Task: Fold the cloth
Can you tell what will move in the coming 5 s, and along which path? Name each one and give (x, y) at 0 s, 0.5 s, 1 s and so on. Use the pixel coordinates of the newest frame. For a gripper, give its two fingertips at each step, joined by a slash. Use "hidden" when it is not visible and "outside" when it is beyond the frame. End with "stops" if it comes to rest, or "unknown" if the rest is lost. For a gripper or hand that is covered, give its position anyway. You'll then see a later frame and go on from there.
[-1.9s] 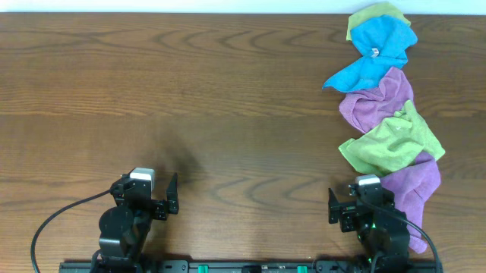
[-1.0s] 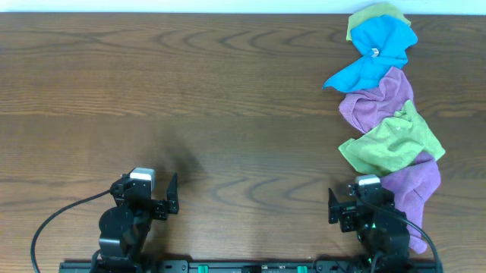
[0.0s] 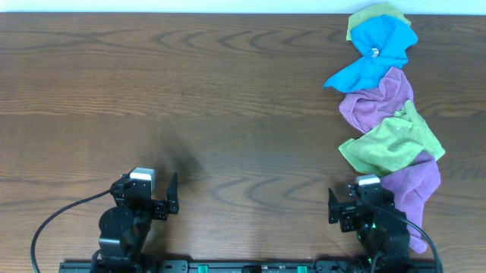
purple cloth with white tag: (405, 194) (405, 194) (405, 194) (405, 194) (405, 194) (403, 192) (394, 170) (352, 131) (289, 131) (255, 85) (240, 88)
robot's right gripper: (331, 190)/(369, 183) (331, 186)/(370, 180) (385, 152)/(414, 174) (430, 166)/(450, 201) (427, 168)/(443, 203) (400, 170)/(415, 201) (393, 164)/(393, 164) (359, 112)/(359, 112) (290, 106)/(290, 106) (248, 56)/(248, 56) (217, 59)/(244, 48)

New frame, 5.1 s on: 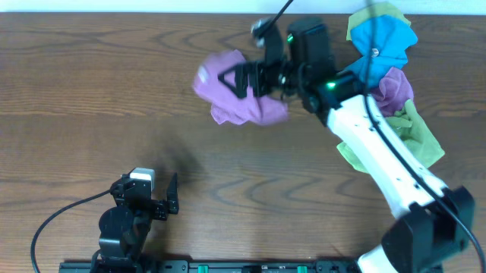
purple cloth with white tag: (238, 91) (243, 97) (241, 97) (241, 97) (242, 99) (243, 102) (245, 104) stops
robot's right gripper: (220, 81)/(248, 72) (240, 111)/(271, 100) (224, 130)/(251, 107) (241, 121)/(255, 108) (246, 112)/(246, 112) (184, 109)/(184, 109) (268, 71)/(284, 65) (259, 96)/(290, 82) (286, 100)/(286, 100) (286, 131)/(286, 131) (260, 129)/(260, 129)

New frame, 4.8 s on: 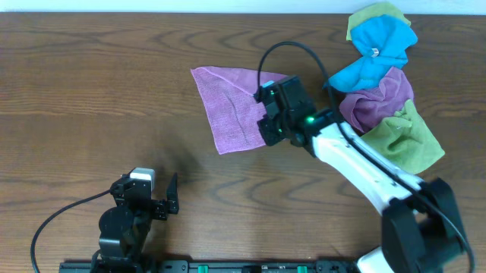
purple cloth with white tag: (248, 106) (248, 106) (241, 120) (234, 132) (229, 142) stops
robot's left gripper: (138, 170)/(175, 175) (138, 170)/(175, 175) (138, 170)/(175, 175) (141, 171)/(177, 174) (155, 167)/(183, 166) (163, 163)/(186, 166) (168, 150)/(168, 150) (181, 142)/(181, 142) (199, 160)/(200, 160) (186, 167)/(204, 167) (178, 167)/(210, 166)
robot's right gripper: (263, 123)/(263, 123) (257, 132)/(257, 132) (233, 153)/(233, 153) (210, 155)/(224, 142) (246, 147)/(263, 131) (255, 146)/(273, 131) (272, 131)/(290, 120) (280, 117)/(296, 109) (278, 112)/(293, 104) (269, 120)/(288, 109) (249, 146)/(264, 131)

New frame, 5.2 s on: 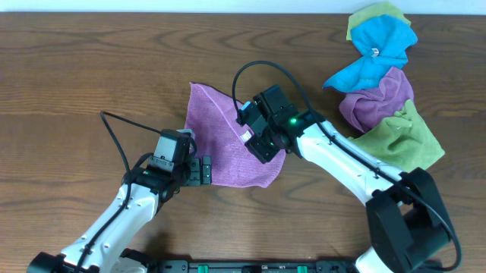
purple cloth with white tag: (229, 142) (229, 142) (229, 142) (229, 142) (231, 141) (235, 135) (235, 133) stops
robot's left gripper: (178, 167)/(210, 166) (178, 168)/(210, 167) (178, 168)/(210, 167) (178, 168)/(210, 167) (178, 169)/(210, 168) (177, 170)/(209, 169) (171, 162)/(204, 161) (159, 151)/(187, 141) (159, 139)/(182, 129) stops
robot's right gripper: (251, 151)/(264, 136) (249, 160)/(260, 144) (247, 156)/(257, 143) (250, 145)/(250, 145) (264, 128)/(264, 128) (285, 102)/(307, 96) (269, 151)/(275, 148) (268, 164)/(286, 151) (266, 186)/(283, 170) (259, 193)/(276, 176) (263, 183)/(282, 169)

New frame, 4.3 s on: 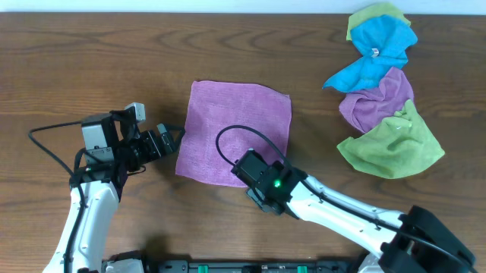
robot's left gripper: (160, 139)/(183, 129) (160, 139)/(183, 129) (160, 139)/(183, 129) (160, 139)/(183, 129) (160, 139)/(183, 130) (174, 154)/(201, 149) (172, 161)/(207, 165) (176, 176)/(210, 178) (184, 179)/(214, 179) (191, 180)/(215, 180) (195, 181)/(212, 181)
robot's right gripper: (260, 192)/(277, 176) (261, 189)/(278, 173) (275, 177)/(293, 164) (289, 172)/(310, 160) (306, 169)/(327, 156) (308, 173)/(330, 169) (296, 156)/(316, 156) (286, 176)/(304, 175) (285, 175)/(301, 174) stops

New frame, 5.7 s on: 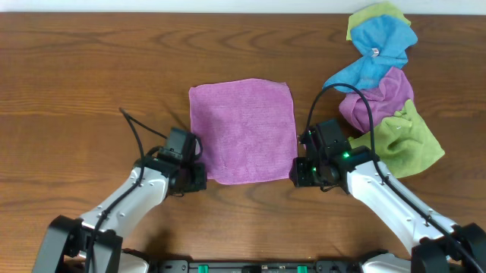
purple cloth with white tag: (243, 132) (244, 130) (244, 132) (245, 134) (245, 131) (245, 131) (245, 131) (245, 131) (245, 131) (245, 127) (245, 121)
robot's left gripper: (199, 181)/(199, 180) (200, 160)/(201, 159) (200, 160)/(201, 160) (202, 153)/(202, 152) (181, 169)/(213, 165) (193, 180)/(216, 177) (195, 181)/(214, 180) (196, 180)/(209, 179) (202, 174)/(206, 174) (204, 183)/(205, 183) (202, 134)/(203, 134)
robot's right gripper: (291, 176)/(303, 176) (287, 176)/(303, 176) (287, 176)/(296, 176) (289, 171)/(289, 171) (287, 161)/(287, 161) (287, 162)/(287, 162) (287, 162)/(287, 162) (288, 163)/(288, 163) (287, 164)/(287, 164) (287, 162)/(287, 162) (283, 139)/(283, 139)

